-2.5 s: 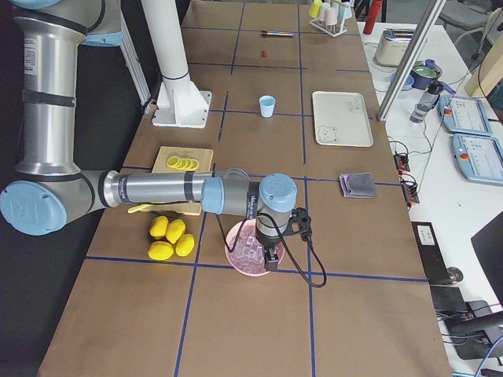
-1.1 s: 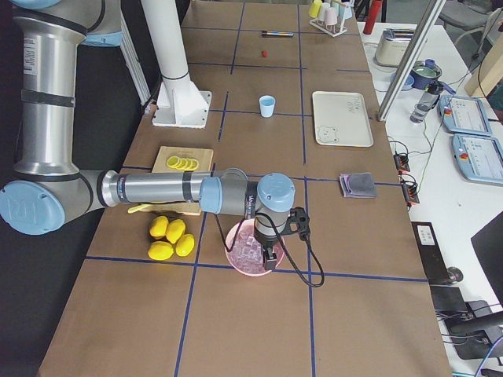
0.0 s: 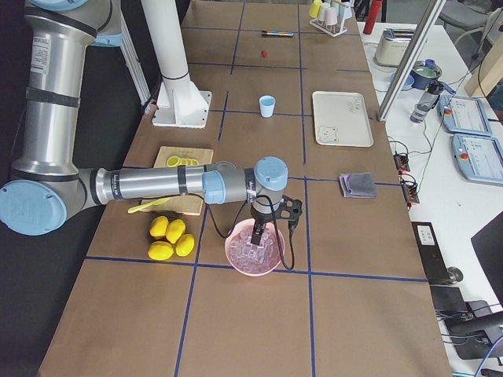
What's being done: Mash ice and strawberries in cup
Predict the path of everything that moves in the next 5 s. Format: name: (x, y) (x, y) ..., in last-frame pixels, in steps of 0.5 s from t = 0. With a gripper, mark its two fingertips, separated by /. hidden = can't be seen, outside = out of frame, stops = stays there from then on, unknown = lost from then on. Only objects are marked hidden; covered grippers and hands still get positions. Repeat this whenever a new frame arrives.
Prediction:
clear ice cube: (244, 243) (244, 243) (244, 243) (244, 243) (244, 243) (244, 243) (244, 243) (244, 243) (248, 217) (251, 196) hidden
robot's right gripper: (263, 217)/(257, 241) (259, 216)/(250, 237) (257, 221)/(248, 241) (255, 225)/(246, 243) (255, 228)/(245, 246) (254, 229)/(246, 246) (254, 232)/(246, 246) (252, 236)/(249, 242) (258, 213)/(255, 219) (266, 165)/(263, 171) (271, 109)/(269, 114)

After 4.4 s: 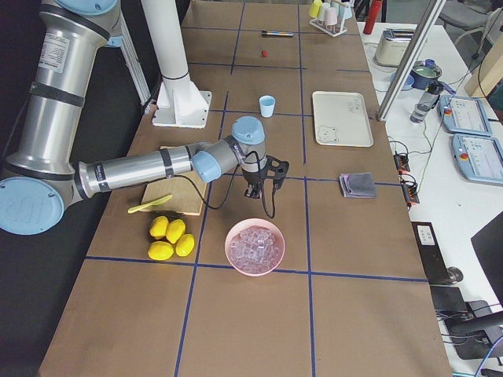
robot's right gripper: (262, 181)/(259, 187) (272, 120)/(269, 126) (270, 96)/(267, 100) (271, 95)/(268, 100) (273, 92)/(265, 103) (279, 92)/(269, 107) (285, 125)/(276, 143) (274, 186)/(271, 209) (265, 219)/(266, 243) (265, 224)/(267, 249) (261, 226)/(262, 249)

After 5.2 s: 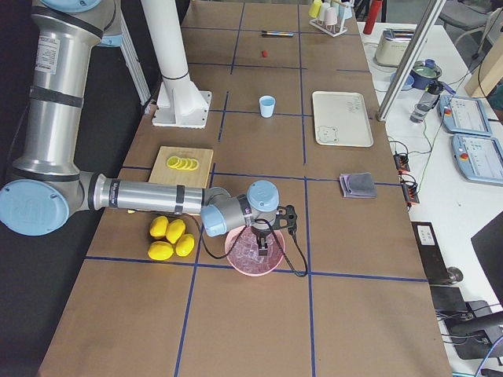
clear ice cube: (264, 252) (264, 252) (264, 252) (265, 246) (267, 214) (269, 182) (264, 146) (259, 109) hidden hidden hidden
robot's right gripper: (260, 228)/(262, 250) (259, 232)/(260, 251) (261, 233)/(262, 250) (261, 238)/(262, 246) (266, 221)/(267, 228) (276, 156)/(275, 163) (271, 105)/(269, 110) (264, 93)/(261, 98) (265, 94)/(262, 98) (267, 96)/(264, 101) (269, 91)/(263, 103)

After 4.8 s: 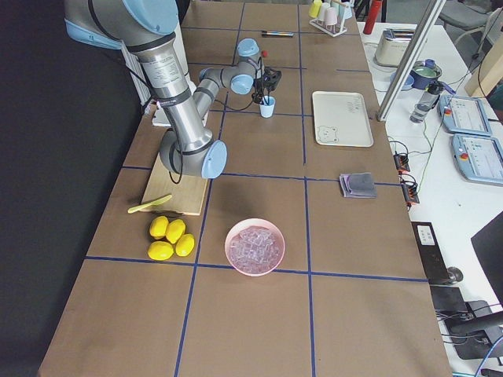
clear ice cube: (249, 258) (249, 258) (249, 258) (249, 258) (249, 258) (249, 258) (249, 258) (249, 258) (249, 258) (248, 252) (248, 241)
robot's right gripper: (268, 92)/(262, 103) (272, 100)/(265, 113) (276, 134)/(270, 149) (275, 181)/(268, 203) (264, 215)/(255, 238) (261, 231)/(252, 254) (263, 237)/(254, 260) (261, 238)/(252, 259) (260, 241)/(252, 258) (254, 250)/(251, 256) (257, 234)/(255, 241)

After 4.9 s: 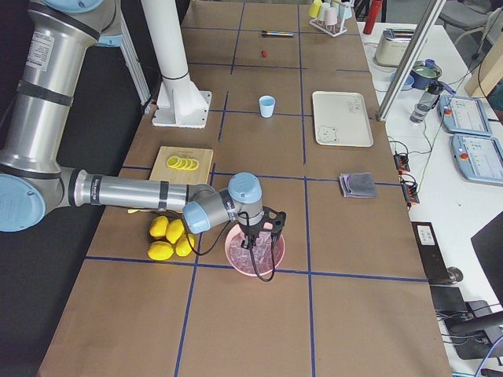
clear ice cube: (247, 247) (253, 198) (259, 149) (265, 100) hidden hidden hidden hidden hidden hidden hidden
robot's left gripper: outside outside outside outside outside outside outside (268, 4)/(266, 8) (266, 21)/(264, 26) (261, 37)/(260, 45) (262, 45)/(261, 53)
robot's right gripper: (256, 239)/(253, 245) (274, 191)/(271, 197) (282, 123)/(279, 128) (276, 94)/(272, 98) (271, 93)/(267, 97) (271, 93)/(266, 99) (280, 89)/(268, 102) (290, 109)/(279, 124) (290, 129)/(282, 147) stops

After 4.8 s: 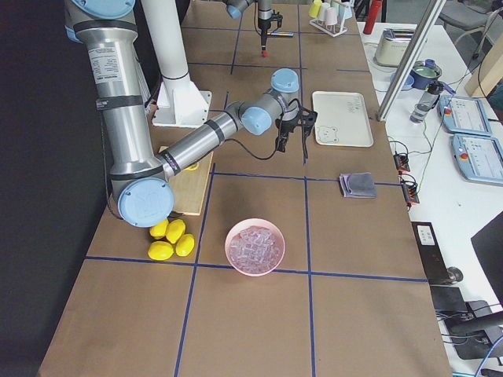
red strawberry: (264, 53) (264, 53) (264, 54) (265, 60) (266, 66) (266, 72) (268, 82) hidden hidden hidden hidden
robot's left gripper: (262, 43)/(261, 51) (262, 47)/(261, 55) (262, 50)/(262, 57) (262, 53)/(262, 56) (264, 54)/(264, 56) (265, 70)/(266, 72) (267, 85)/(268, 87) (268, 87)/(269, 89) (267, 86)/(269, 90) (269, 79)/(271, 83) (274, 56)/(273, 63)
robot's right gripper: (290, 132)/(283, 151) (290, 132)/(283, 150) (291, 132)/(283, 150) (291, 131)/(283, 149) (291, 131)/(283, 149) (292, 131)/(284, 149) (292, 131)/(284, 149) (292, 131)/(284, 149) (292, 131)/(284, 149) (294, 134)/(286, 153) (295, 152)/(288, 172)

